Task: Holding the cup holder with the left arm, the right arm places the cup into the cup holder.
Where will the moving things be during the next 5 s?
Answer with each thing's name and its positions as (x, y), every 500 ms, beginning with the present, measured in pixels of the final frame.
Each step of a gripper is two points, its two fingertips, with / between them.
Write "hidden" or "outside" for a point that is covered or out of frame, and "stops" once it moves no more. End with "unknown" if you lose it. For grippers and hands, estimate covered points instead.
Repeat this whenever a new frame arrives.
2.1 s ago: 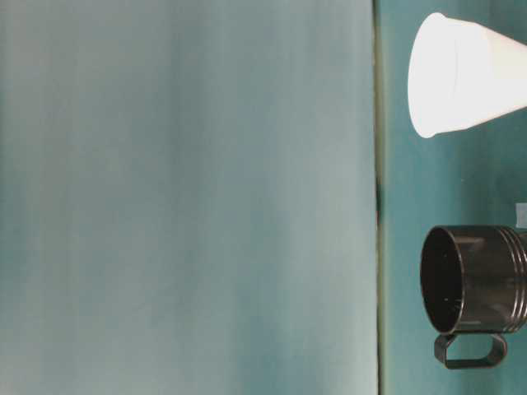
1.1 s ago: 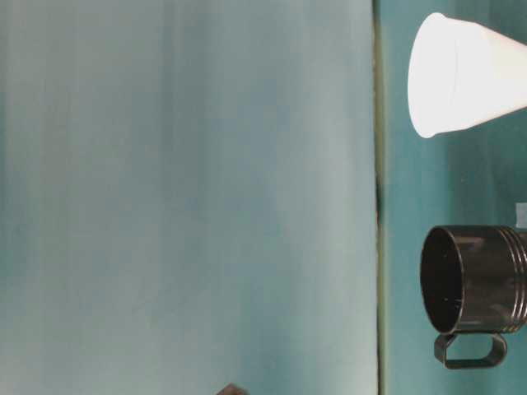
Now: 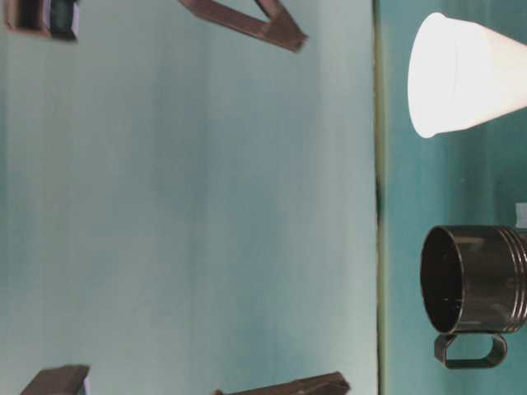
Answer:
robot's left gripper: (316, 375)/(316, 376) (315, 364)/(316, 365) (338, 367)/(340, 369) (334, 345)/(375, 387) (363, 345)/(410, 388) (398, 342)/(451, 383) (421, 322)/(477, 357) (435, 324)/(493, 357) (437, 327)/(493, 356) (455, 334)/(486, 350) (463, 338)/(477, 344)
robot's right gripper: (296, 45)/(296, 45) (349, 75)/(348, 75) (367, 86)/(355, 87) (383, 88)/(346, 94) (393, 100)/(353, 103) (430, 91)/(383, 98) (450, 85)/(399, 95) (457, 83)/(405, 94) (463, 80)/(410, 92) (460, 83)/(423, 89) (442, 92)/(436, 93)

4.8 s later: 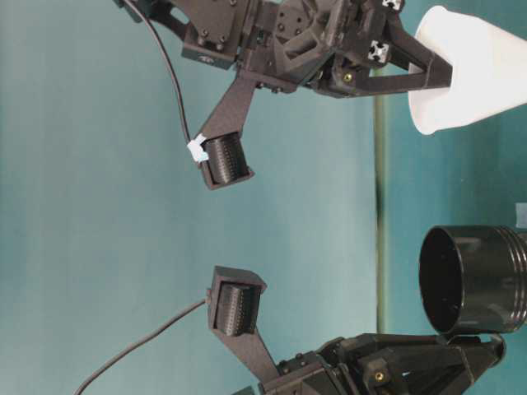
white paper cup: (472, 71) (470, 70) (467, 69) (421, 69) (349, 69) (251, 90) (206, 112) (262, 128) (308, 122) (345, 133) (371, 136)
black metal cup holder: (483, 286) (479, 284) (472, 280) (460, 261) (444, 233) (434, 195) (413, 153) (409, 151) (409, 151) (416, 153) (429, 155)
robot's left gripper: (463, 338)/(477, 344) (463, 338)/(477, 344) (457, 335)/(470, 341) (428, 321)/(440, 328) (407, 289)/(418, 294) (414, 254)/(426, 258) (390, 210)/(401, 212) (385, 207)/(396, 209) stops
robot's right gripper: (443, 91)/(435, 92) (442, 92)/(436, 93) (437, 92)/(435, 92) (403, 94)/(401, 93) (327, 78)/(326, 78) (228, 89)/(229, 88) (192, 107)/(192, 106) (243, 125)/(243, 124) (287, 127)/(287, 126) (317, 137)/(317, 136) (345, 140)/(345, 139)

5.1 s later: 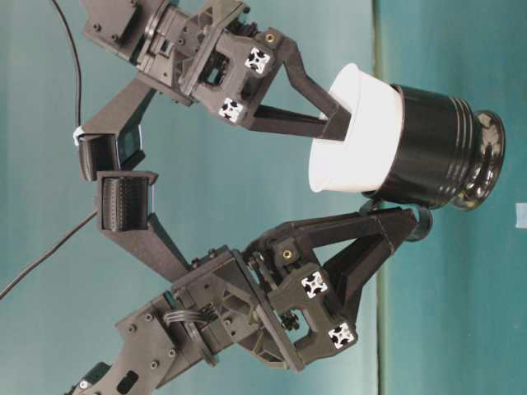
white paper cup: (376, 137) (376, 138) (374, 139) (380, 135) (383, 130) (396, 135) (422, 145) (437, 145) (446, 149) (450, 151) (450, 151)
black metal cup holder: (431, 156) (432, 156) (432, 156) (431, 152) (439, 142) (454, 144) (478, 154) (493, 155) (500, 158) stops
robot's left gripper: (385, 207)/(396, 209) (384, 207)/(395, 209) (384, 207)/(395, 209) (382, 205)/(393, 207) (399, 195)/(411, 196) (405, 199)/(417, 200) (443, 212)/(457, 213) (448, 213)/(462, 214) (437, 212)/(476, 215) (432, 213)/(482, 214) (411, 216)/(457, 218)
robot's right gripper: (348, 140)/(347, 139) (347, 141)/(347, 140) (343, 147)/(342, 142) (345, 157)/(339, 134) (297, 125)/(301, 108) (262, 70)/(278, 57) (243, 58)/(263, 49) (247, 54)/(266, 44) (248, 53)/(267, 44) (248, 53)/(267, 44) (253, 51)/(271, 42)

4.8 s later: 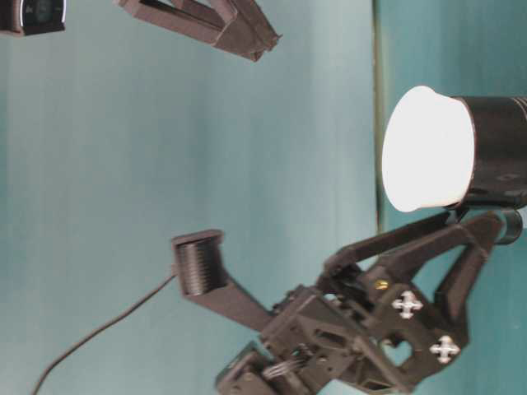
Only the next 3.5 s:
robot's left gripper: (432, 216)/(482, 218) (374, 233)/(414, 239) (318, 262)/(348, 277) (286, 276)/(311, 294) (271, 297)/(293, 319) (273, 297)/(294, 319) (272, 297)/(294, 319) (277, 296)/(299, 318)
robot's right gripper: (248, 53)/(267, 44) (253, 48)/(271, 40) (252, 27)/(271, 26) (241, 5)/(263, 9) outside outside outside outside

